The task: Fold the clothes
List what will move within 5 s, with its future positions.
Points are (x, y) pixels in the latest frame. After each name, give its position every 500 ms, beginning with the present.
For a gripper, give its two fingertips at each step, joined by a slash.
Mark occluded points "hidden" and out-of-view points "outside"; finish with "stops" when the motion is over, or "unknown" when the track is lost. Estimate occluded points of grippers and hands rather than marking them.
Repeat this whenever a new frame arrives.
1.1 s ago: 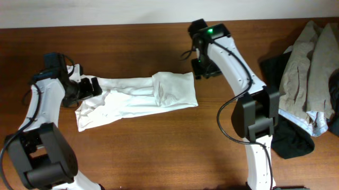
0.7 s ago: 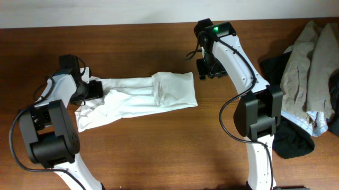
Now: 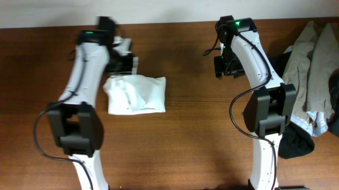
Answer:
white garment: (136, 95) (149, 95) (151, 95) (152, 95) (154, 95) (154, 96) (156, 97) (120, 82) (81, 68) (67, 71) (52, 79)
robot's left gripper: (129, 73)/(129, 73) (153, 87)/(172, 90) (136, 80)/(152, 74) (156, 102)/(164, 99) (150, 91)/(161, 89) (155, 121)/(155, 121) (122, 95)/(144, 91) (67, 63)/(74, 59) (115, 37)/(136, 34) (72, 95)/(94, 86) (96, 88)/(122, 87)
robot's right gripper: (221, 79)/(234, 77) (219, 81)/(232, 79) (185, 79)/(196, 76) (192, 77)/(202, 75) (185, 68)/(195, 66) (201, 74)/(210, 72) (211, 74)/(221, 74) (211, 75)/(221, 74) (211, 76)/(221, 76) (211, 76)/(222, 76) (205, 67)/(226, 66)

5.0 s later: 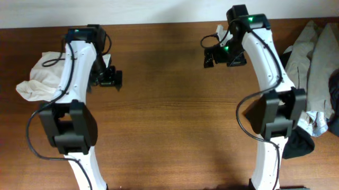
robot's left gripper: (94, 92)/(120, 90) (72, 105)/(104, 102) (69, 122)/(102, 117) (69, 122)/(102, 117) (69, 122)/(102, 118) (69, 122)/(102, 118) (74, 124)/(105, 119) (81, 122)/(110, 120) stops
robot's right gripper: (205, 65)/(228, 64) (222, 60)/(251, 58) (225, 91)/(252, 89) (239, 79)/(268, 79) (239, 112)/(267, 110) (238, 116)/(266, 114) stops

